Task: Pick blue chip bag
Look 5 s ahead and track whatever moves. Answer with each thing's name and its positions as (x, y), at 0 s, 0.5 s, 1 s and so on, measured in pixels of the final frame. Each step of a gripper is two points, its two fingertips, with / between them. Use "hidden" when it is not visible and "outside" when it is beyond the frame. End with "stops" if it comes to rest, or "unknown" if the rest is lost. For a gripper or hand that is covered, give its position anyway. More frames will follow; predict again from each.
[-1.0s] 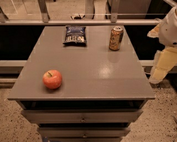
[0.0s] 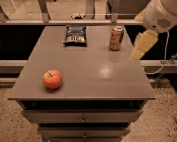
blue chip bag: (76, 35) (76, 35) (76, 35) (76, 35) (76, 35) (76, 35) (76, 35) (76, 34) (77, 32) (77, 26) (75, 15)
robot gripper: (132, 61)/(132, 54) (109, 46)/(110, 41) (98, 41)/(100, 37) (92, 43)/(93, 38) (84, 43)/(85, 37) (76, 42)/(77, 36) (72, 42)/(74, 35) (71, 40)/(73, 34) (74, 37)/(75, 34) (76, 29)/(77, 26) (76, 18)/(76, 16)

